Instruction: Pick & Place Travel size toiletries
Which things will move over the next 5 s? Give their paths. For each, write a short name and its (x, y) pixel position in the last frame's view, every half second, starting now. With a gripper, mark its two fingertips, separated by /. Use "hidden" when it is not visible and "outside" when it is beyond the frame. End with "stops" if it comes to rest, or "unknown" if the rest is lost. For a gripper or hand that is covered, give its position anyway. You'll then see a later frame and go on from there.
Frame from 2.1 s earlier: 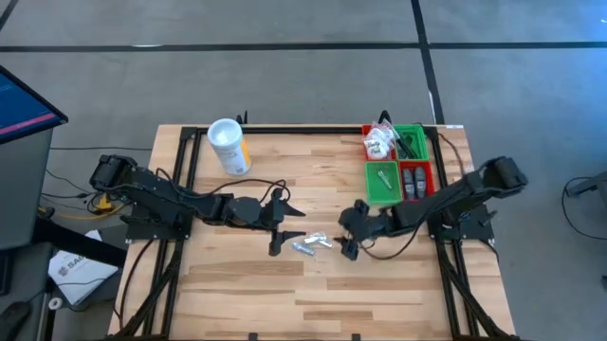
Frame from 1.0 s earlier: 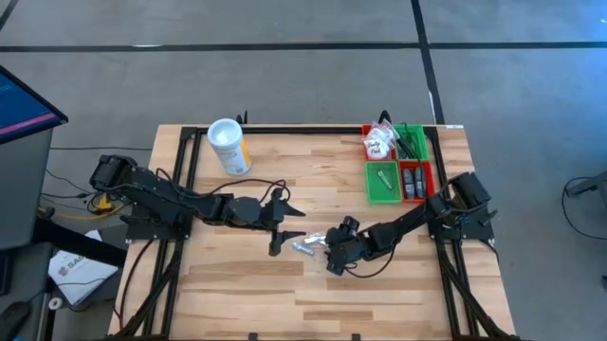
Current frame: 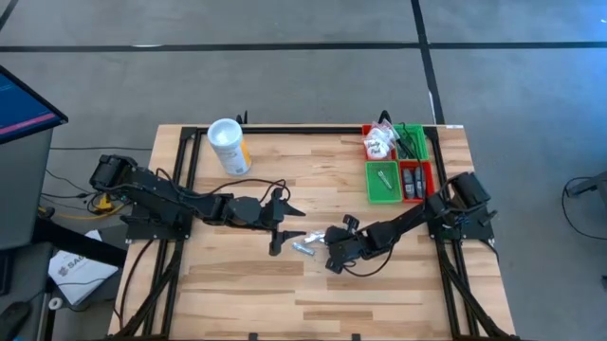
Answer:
small silver toiletry tube: (321, 238) (335, 225) (350, 211) (365, 198) (378, 185) (381, 178) (380, 176) (379, 177) hidden hidden (379, 183)
robot's left gripper: (306, 215)/(306, 232) (306, 215)/(306, 232) (306, 215)/(306, 232) (306, 215)/(306, 232) (306, 215)/(306, 232) (306, 215)/(306, 232) (306, 215)/(306, 231) (306, 214)/(306, 231) (306, 214)/(306, 231) (302, 222)/(301, 239) (304, 232)/(302, 246)
robot's right gripper: (327, 244)/(329, 240) (332, 243)/(332, 240) (343, 230)/(344, 228) (370, 207)/(372, 205) (384, 195)/(386, 194) (384, 190)/(386, 189) (382, 187)/(385, 186) (379, 188)/(383, 186) (379, 186)/(384, 184) (371, 183)/(377, 179) (353, 189)/(359, 184)

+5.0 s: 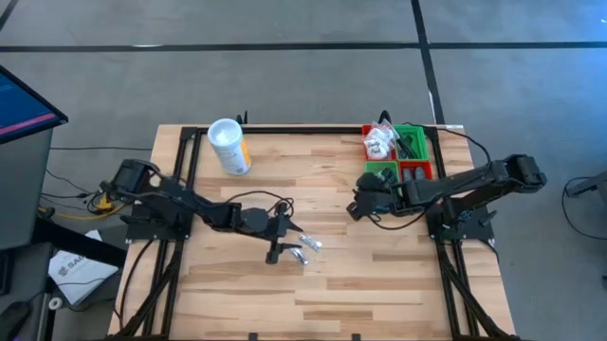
small white-capped toiletry tube: (310, 242) (310, 242) (310, 242) (310, 240) (311, 234) (314, 227) (316, 220) stops
robot's left gripper: (304, 232)/(302, 246) (306, 229)/(305, 242) (309, 233)/(307, 245) (307, 237)/(306, 245) (307, 239)/(306, 242) (312, 229)/(312, 232) (313, 219)/(313, 222) stops
robot's right gripper: (353, 189)/(359, 184) (352, 192)/(357, 186) (352, 192)/(357, 186) (352, 192)/(357, 186) (350, 192)/(355, 187) (340, 201)/(344, 195) (329, 219)/(331, 211) (320, 225)/(322, 216) (317, 224)/(318, 216) stops

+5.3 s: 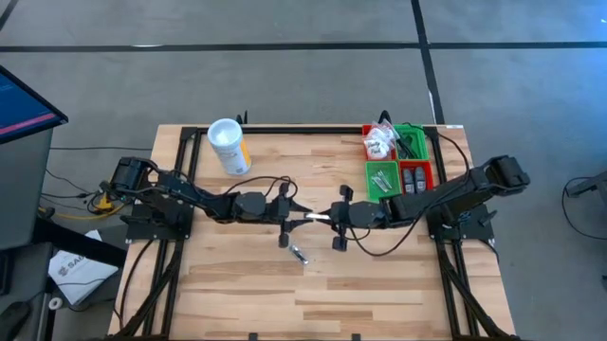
small white-capped toiletry tube: (318, 216) (331, 207) (359, 191) (381, 179) stops
robot's left gripper: (313, 212)/(313, 220) (305, 210)/(305, 221) (302, 225)/(301, 235) (302, 226)/(301, 236) (302, 226)/(301, 236) (302, 226)/(301, 236) (302, 226)/(301, 236) (302, 226)/(301, 236) (302, 226)/(301, 236) (302, 232)/(300, 242) (295, 245)/(291, 255)
robot's right gripper: (317, 219)/(318, 216) (331, 209)/(332, 206) (362, 193)/(364, 191) (382, 186)/(384, 185) (387, 187)/(389, 186) (389, 185)/(391, 185) (389, 182)/(393, 181) (385, 179)/(389, 178) (382, 177)/(389, 175) (372, 180)/(382, 176) (348, 208)/(355, 199)

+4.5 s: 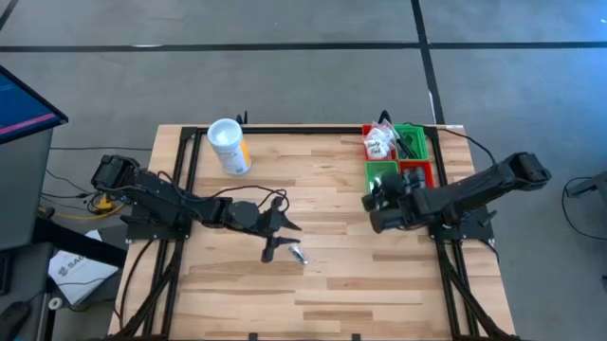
small shiny gray toiletry tube: (299, 254) (299, 254) (299, 254) (299, 254) (299, 253) (301, 251) (304, 246) (308, 238) (314, 223) (319, 217) (320, 217)
robot's left gripper: (302, 230)/(301, 240) (296, 245)/(292, 254) (290, 247)/(287, 256) (294, 250)/(291, 258) (298, 251)/(295, 260) (299, 244)/(296, 253) (298, 249)/(297, 250) (305, 239)/(304, 240) (311, 221)/(311, 222) (316, 217)/(316, 218) (317, 219)/(317, 220)
robot's right gripper: (374, 178)/(384, 174) (349, 207)/(355, 199) (347, 206)/(353, 198) (347, 206)/(353, 198) (347, 205)/(352, 198) (348, 205)/(353, 198) (348, 205)/(353, 198) (339, 214)/(343, 207) (333, 220)/(336, 212) (330, 223)/(332, 215) (328, 222)/(331, 214)

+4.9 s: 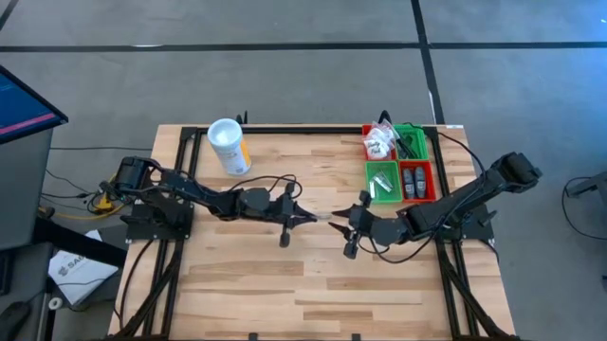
small shiny gray toiletry tube: (320, 217) (322, 218) (324, 220) (323, 223) (324, 222) (328, 217) (354, 198) (374, 184) stops
robot's left gripper: (317, 218)/(317, 219) (319, 219)/(319, 220) (320, 223)/(320, 223) (320, 223)/(320, 223) (321, 223)/(320, 225) (319, 218)/(318, 227) (294, 211)/(293, 221) (285, 211)/(284, 222) stops
robot's right gripper: (329, 222)/(331, 214) (328, 223)/(330, 215) (327, 224)/(329, 216) (319, 224)/(320, 220) (320, 225)/(320, 223) (322, 222)/(323, 221) (351, 195)/(352, 194) (380, 178)/(381, 178) (384, 172)/(385, 172) (379, 172)/(382, 172) (377, 172)/(382, 171)

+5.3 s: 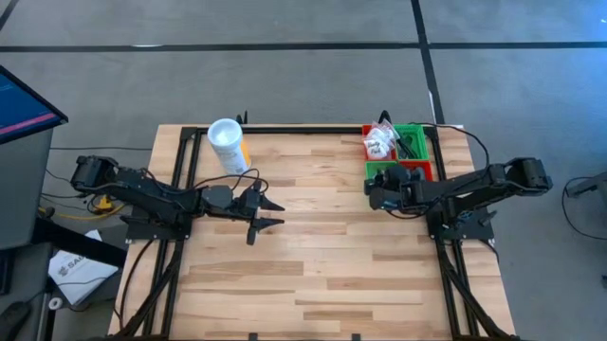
robot's left gripper: (285, 210)/(284, 221) (283, 212)/(281, 222) (256, 206)/(254, 216) (245, 201)/(244, 212) (238, 198)/(236, 209) (235, 197)/(234, 208) stops
robot's right gripper: (378, 169)/(387, 168) (376, 162)/(386, 160) (376, 169)/(384, 166) (389, 170)/(395, 166) (395, 180)/(401, 175) (399, 181)/(404, 176) (406, 172)/(411, 168) (416, 159)/(419, 157) (414, 171)/(414, 171) (410, 211)/(410, 211) (375, 236)/(375, 236)

